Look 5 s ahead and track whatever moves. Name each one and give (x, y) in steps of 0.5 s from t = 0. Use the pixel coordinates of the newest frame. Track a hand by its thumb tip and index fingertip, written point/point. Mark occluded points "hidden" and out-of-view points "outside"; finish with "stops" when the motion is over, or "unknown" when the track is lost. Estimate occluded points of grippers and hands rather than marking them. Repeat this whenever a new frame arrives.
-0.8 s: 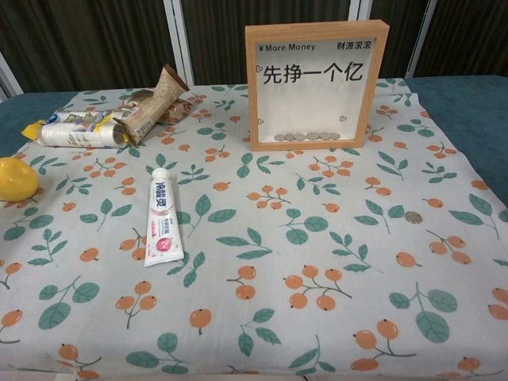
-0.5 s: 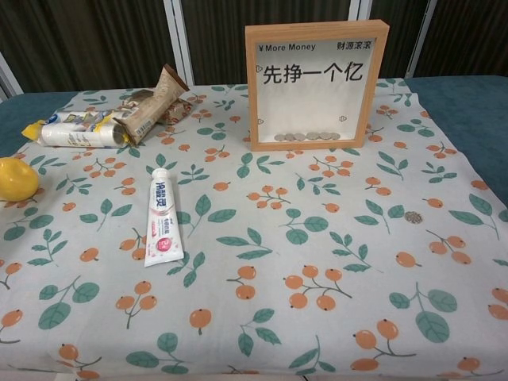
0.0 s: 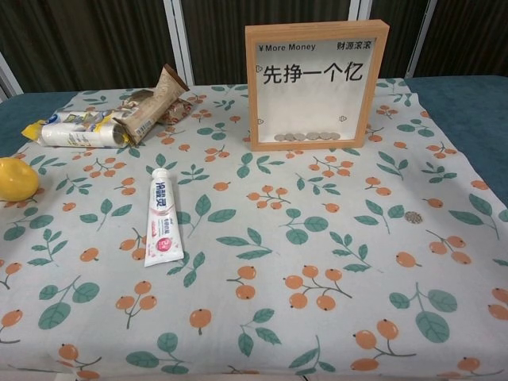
right robot hand: outside (439, 216)/(404, 129) (429, 231)/(405, 174) (421, 234)/(405, 199) (419, 230)/(408, 205) (421, 228)/(411, 209) (419, 225)/(410, 212) (417, 223)/(409, 214) (415, 222)/(411, 214) (416, 223)/(408, 208) (415, 221)/(407, 207)

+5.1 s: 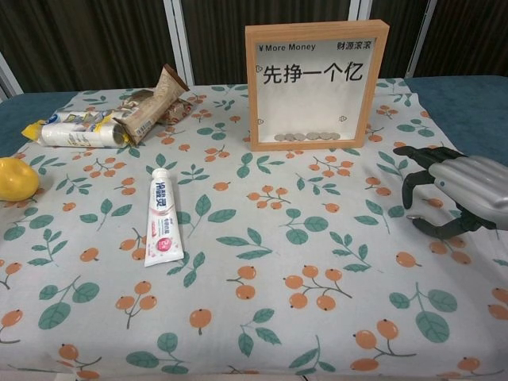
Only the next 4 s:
silver coin: (415, 217) (414, 213) (415, 208) hidden hidden hidden (320, 9) (321, 16) (322, 21)
right robot hand: (414, 221)/(407, 207) (416, 215)/(411, 210) (415, 209)/(414, 205) outside outside outside (323, 8)/(320, 4) (324, 17)/(321, 12) (325, 23)/(321, 17)

